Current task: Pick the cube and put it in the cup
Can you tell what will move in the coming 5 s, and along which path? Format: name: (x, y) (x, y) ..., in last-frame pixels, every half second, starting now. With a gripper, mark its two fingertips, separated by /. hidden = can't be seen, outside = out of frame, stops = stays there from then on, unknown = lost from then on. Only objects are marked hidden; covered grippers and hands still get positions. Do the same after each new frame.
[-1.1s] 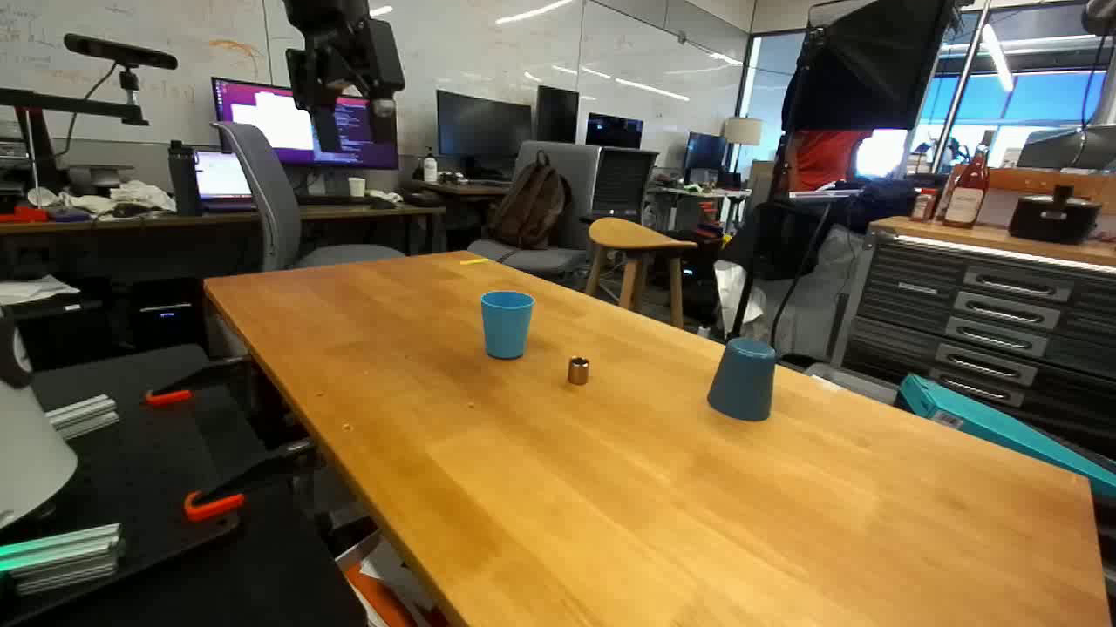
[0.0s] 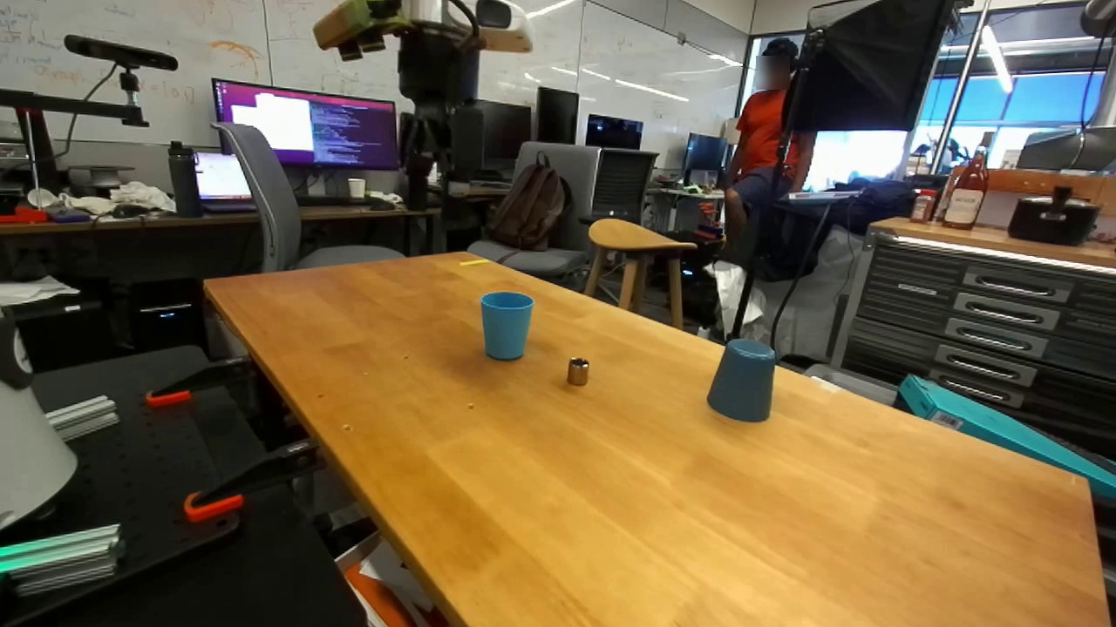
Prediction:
small shiny metal cube: (577, 371) (577, 371) (577, 371) (576, 371) (570, 372) (566, 371) (563, 361) (563, 303) (531, 268) (506, 284) hidden
gripper: (454, 221)/(420, 213) (544, 294)/(522, 276) (607, 364)/(586, 342) (591, 392)/(575, 368) (567, 393)/(557, 369) (560, 394)/(556, 380) (556, 387)/(554, 378) (564, 317)/(559, 311) (524, 279)/(517, 273) (499, 303)/(493, 296) (500, 314)/(494, 307)

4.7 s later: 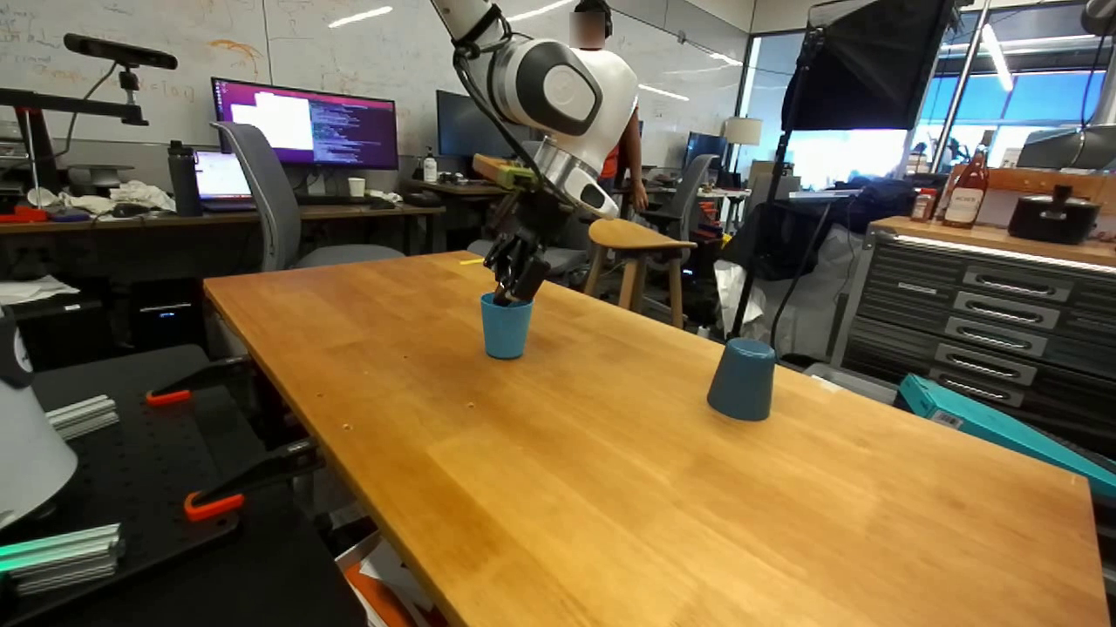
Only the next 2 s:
gripper: (497, 313)/(491, 306) (505, 313)/(494, 300) (507, 294)/(501, 288) (524, 247)/(517, 244) (552, 189)/(516, 185)

